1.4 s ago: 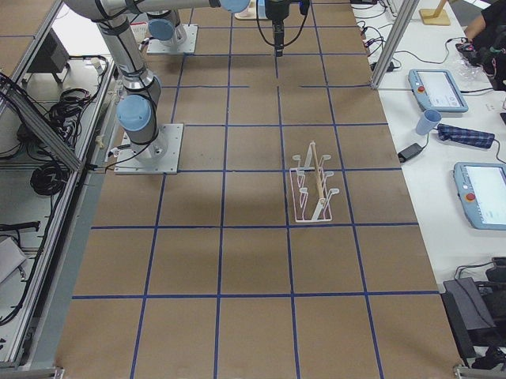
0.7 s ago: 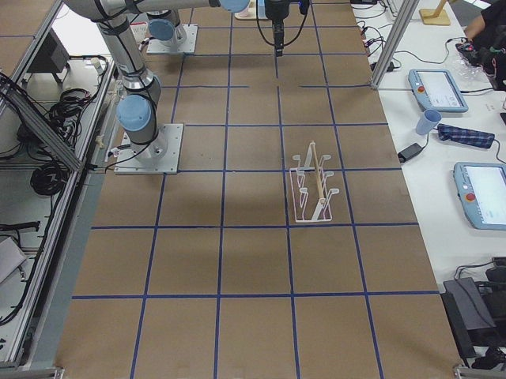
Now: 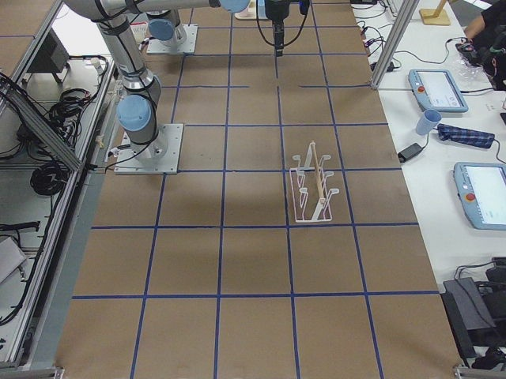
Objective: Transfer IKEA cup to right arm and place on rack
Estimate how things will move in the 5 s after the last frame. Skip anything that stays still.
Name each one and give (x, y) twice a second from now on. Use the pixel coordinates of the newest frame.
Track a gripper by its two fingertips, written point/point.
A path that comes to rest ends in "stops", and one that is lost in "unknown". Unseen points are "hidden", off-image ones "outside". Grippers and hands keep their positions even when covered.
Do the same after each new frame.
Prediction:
robot's left gripper: outside outside outside outside outside outside outside outside/(264, 2) outside/(263, 4) (269, 1)/(265, 5) (268, 3)/(265, 5)

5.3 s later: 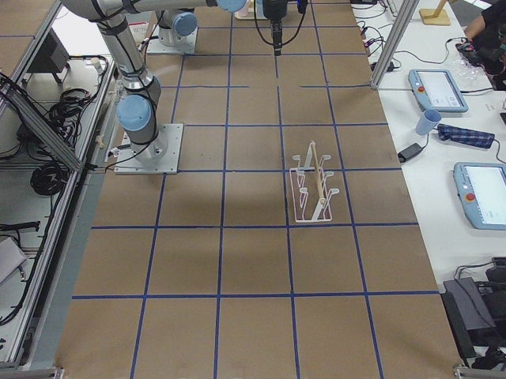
robot's left gripper: (267, 3)/(265, 5) (266, 4)/(266, 4) (266, 1)/(266, 2) outside outside (273, 5)/(273, 5) (274, 14)/(274, 13) (272, 20)/(272, 19) (266, 21)/(266, 20) (259, 22)/(259, 22) (260, 29)/(259, 28)
robot's right gripper: (277, 38)/(278, 55) (277, 38)/(278, 55) (276, 38)/(278, 55) (276, 38)/(277, 55) (276, 38)/(277, 55) (277, 38)/(278, 55) (277, 38)/(278, 54) (277, 38)/(278, 55) (279, 38)/(276, 58) (269, 34)/(262, 57) (261, 32)/(247, 54)

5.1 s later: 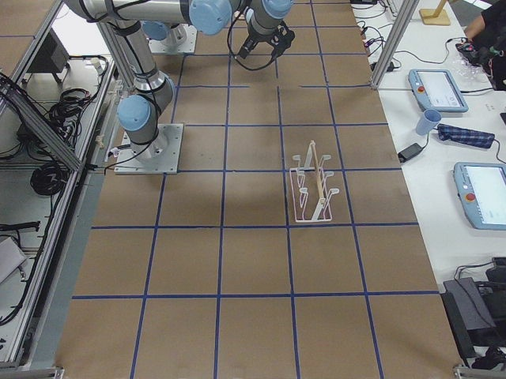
robot's left gripper: (260, 29)/(260, 28) (264, 24)/(264, 23) (263, 23)/(262, 22) (262, 23)/(262, 22) (262, 23)/(262, 22) (262, 23)/(262, 22) (262, 23)/(262, 22) (262, 22)/(262, 21) (262, 23)/(261, 21) (262, 28)/(260, 14) (261, 31)/(259, 11)
robot's right gripper: (260, 33)/(245, 53) (267, 34)/(246, 47) (284, 31)/(260, 38) (282, 24)/(258, 29) (277, 19)/(253, 26) (273, 14)/(250, 21) (274, 11)/(251, 18) (273, 11)/(253, 17) (271, 11)/(255, 17) (272, 12)/(256, 17) (277, 13)/(260, 20)

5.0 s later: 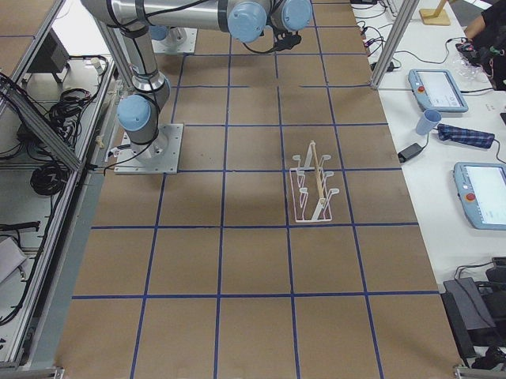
light blue cup: hidden hidden hidden (280, 87) (286, 111) (292, 135) (296, 150) (297, 154) (297, 158) (295, 163) (293, 165)
robot's left gripper: (261, 31)/(259, 11) (264, 29)/(263, 9) (266, 33)/(264, 16) (271, 35)/(268, 30) (279, 20)/(277, 25) outside/(278, 1) outside outside outside outside outside
robot's right gripper: (277, 13)/(260, 20) (281, 25)/(266, 35) (279, 49)/(270, 63) (286, 76)/(281, 89) (292, 108)/(292, 123) (295, 131)/(297, 145) (298, 139)/(301, 153) (299, 142)/(301, 156) (298, 146)/(300, 160) (298, 143)/(301, 160) (294, 130)/(297, 150)

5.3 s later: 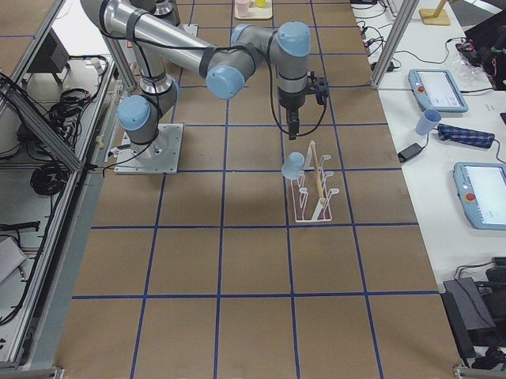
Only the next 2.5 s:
robot's right gripper: (290, 119)/(293, 139) (282, 94)/(283, 115) (279, 60)/(282, 78) (272, 39)/(276, 54) (273, 38)/(276, 54) (278, 37)/(279, 53)

